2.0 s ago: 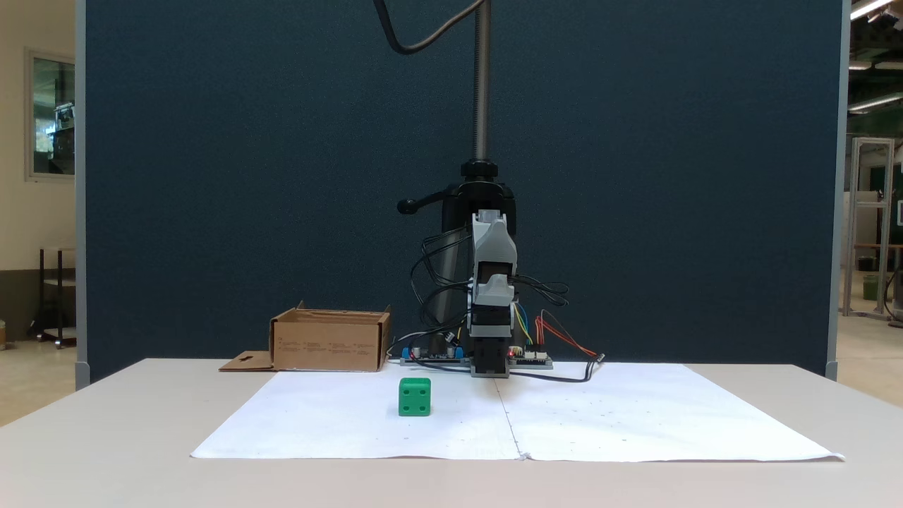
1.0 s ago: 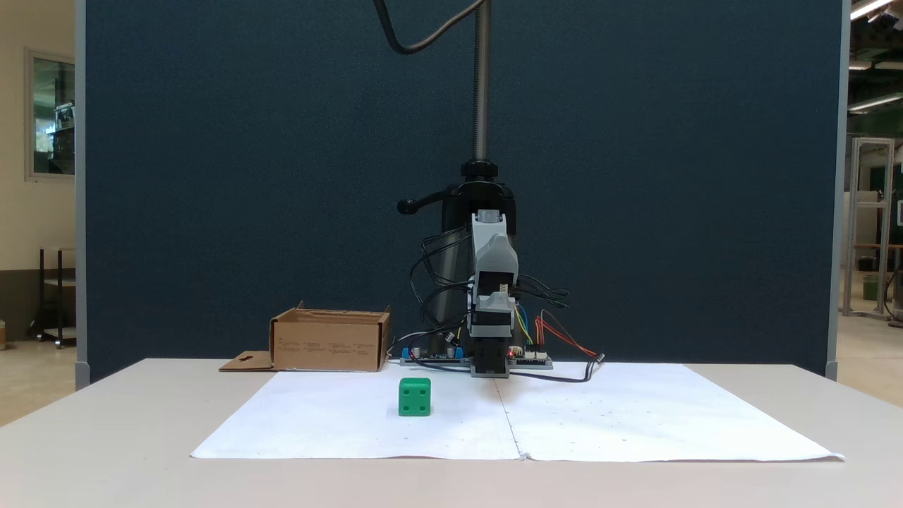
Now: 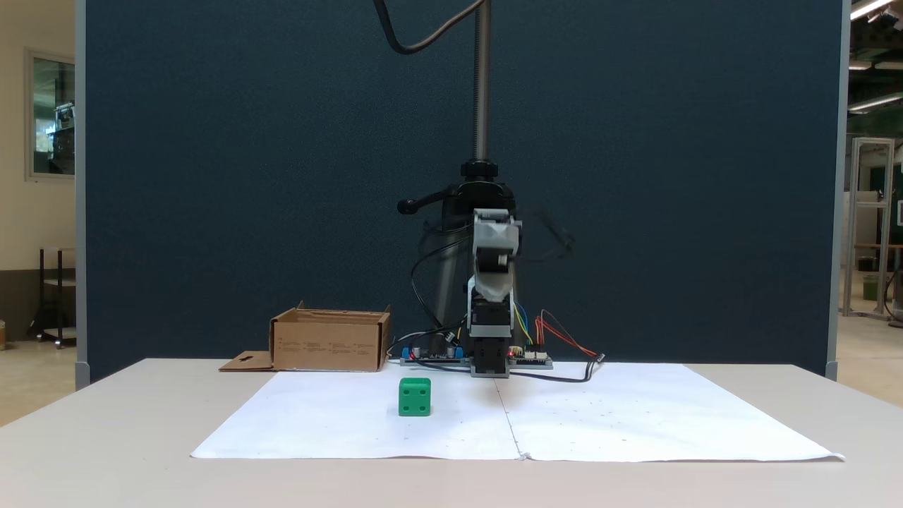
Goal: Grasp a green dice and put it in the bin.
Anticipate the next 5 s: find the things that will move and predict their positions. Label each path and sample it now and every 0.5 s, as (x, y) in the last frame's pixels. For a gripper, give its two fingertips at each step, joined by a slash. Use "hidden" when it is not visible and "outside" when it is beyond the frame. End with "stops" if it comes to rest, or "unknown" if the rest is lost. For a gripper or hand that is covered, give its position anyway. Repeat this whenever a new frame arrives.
gripper: (503, 228)/(500, 275) (505, 215)/(501, 253) (498, 294)/(494, 299) (477, 291)/(478, 296) (448, 299)/(454, 306) (439, 306)/(442, 310) (412, 322)/(421, 322) (401, 331)/(412, 328) (409, 334)/(416, 330) (428, 354)/(431, 343) (427, 352)/(429, 346)

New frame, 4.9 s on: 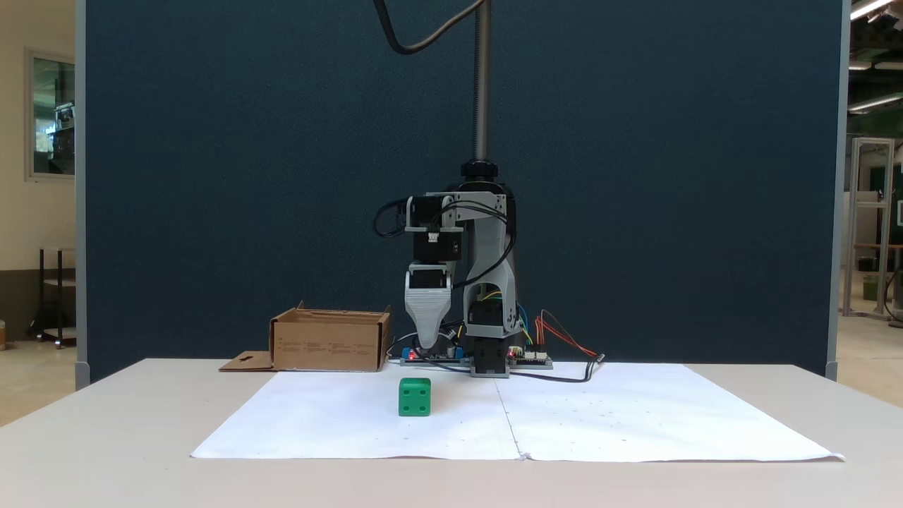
gripper: (427, 353)/(429, 346) (419, 351)/(426, 346) (425, 360)/(431, 353) (420, 378)/(428, 368) (417, 397)/(424, 384) (415, 418)/(423, 401) (406, 420)/(416, 405) (403, 423)/(413, 408) (403, 423)/(409, 410) (410, 427)/(413, 416) (409, 424)/(411, 418)

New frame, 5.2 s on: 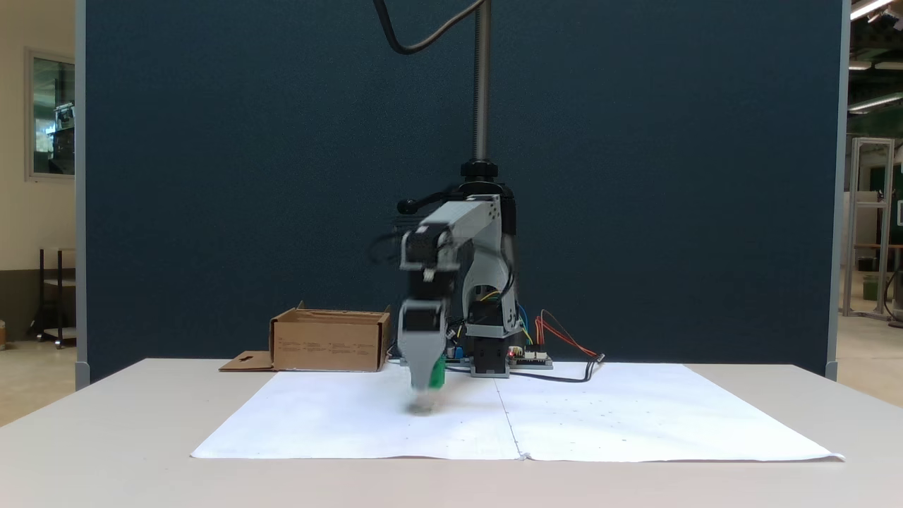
green dice: (429, 371) (437, 302) (357, 285) (336, 292) (334, 299) hidden hidden hidden hidden hidden hidden
gripper: (420, 395)/(423, 391) (428, 320)/(435, 320) (316, 292)/(336, 296) (308, 314)/(327, 316) (310, 314)/(329, 316) (280, 305)/(318, 313) (323, 211)/(353, 243) (449, 194)/(454, 238) (483, 257)/(482, 297) (483, 269)/(482, 313) (495, 291)/(492, 335)

